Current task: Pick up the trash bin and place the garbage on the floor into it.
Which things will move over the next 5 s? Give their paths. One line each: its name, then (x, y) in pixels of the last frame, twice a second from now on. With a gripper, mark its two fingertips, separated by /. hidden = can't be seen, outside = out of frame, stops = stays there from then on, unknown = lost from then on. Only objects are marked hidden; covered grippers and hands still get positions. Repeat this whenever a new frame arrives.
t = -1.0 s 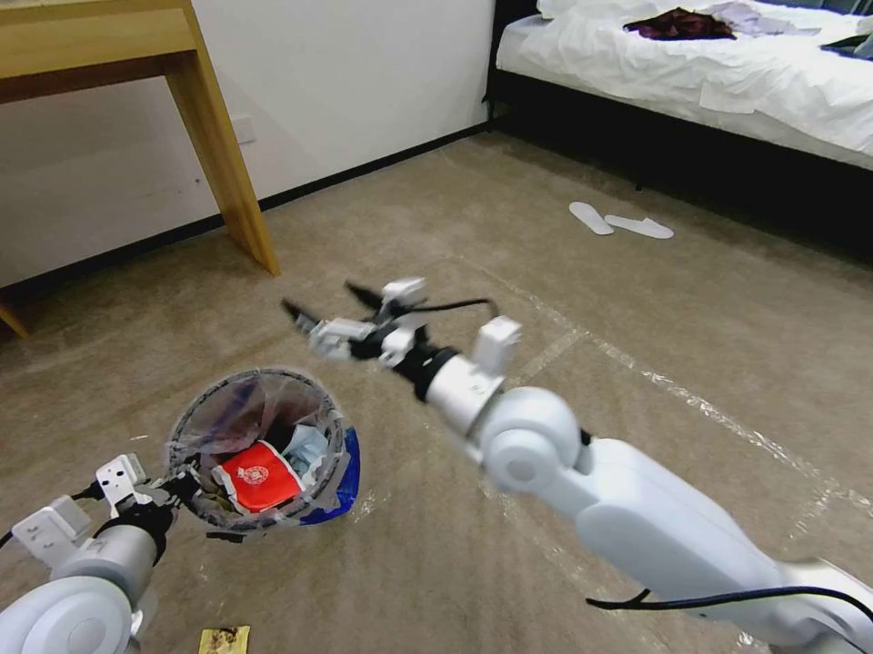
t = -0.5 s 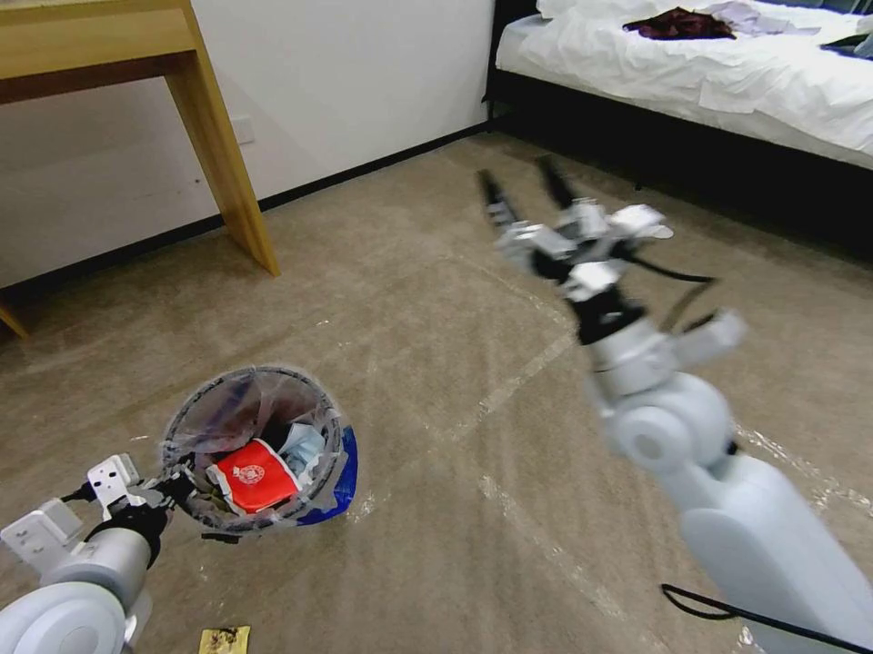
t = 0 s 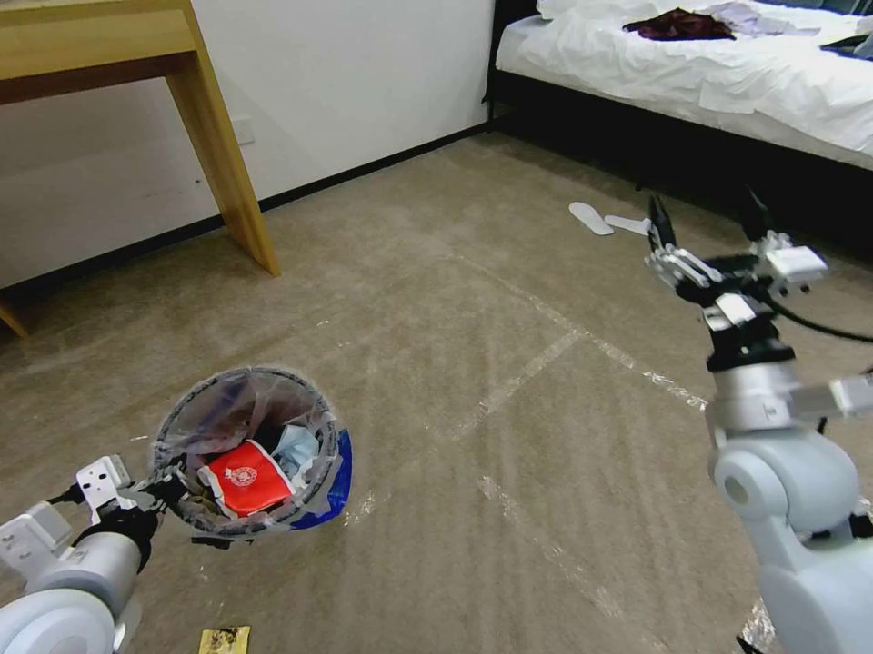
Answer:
trash bin with plastic liner: (248, 454) (247, 459) (246, 463) stops
robot's left gripper: (182, 456)/(183, 456) (180, 460)/(180, 460) (175, 471)/(175, 470) stops
robot's right gripper: (738, 181)/(650, 191) (790, 271)/(696, 268) (784, 295)/(693, 289) (778, 300)/(686, 296) (773, 303)/(682, 299) (766, 304)/(677, 300) (758, 303)/(671, 301) (752, 306)/(665, 305) (748, 310)/(662, 309) (746, 313)/(660, 312) (743, 316)/(658, 314)

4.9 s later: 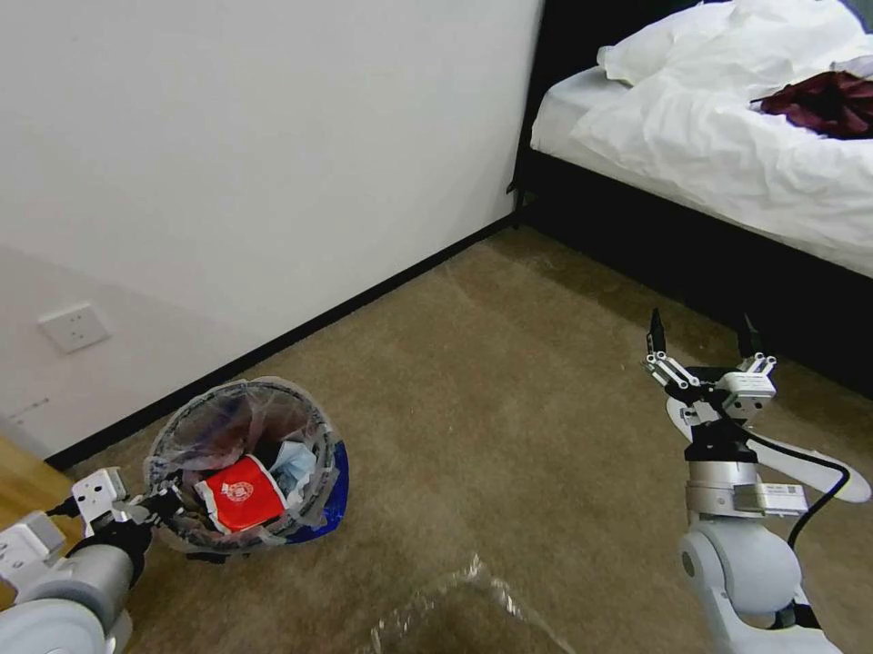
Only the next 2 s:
trash bin with plastic liner: (243, 467) (246, 464) (249, 460) (254, 458) (258, 459)
robot's left gripper: (177, 473)/(178, 473) (178, 471)/(179, 471) (184, 467)/(185, 467) (191, 463)/(191, 462) (193, 463)/(194, 463)
robot's right gripper: (744, 314)/(659, 313) (737, 323)/(653, 323) (714, 339)/(634, 337) (685, 354)/(609, 352) (687, 355)/(611, 353)

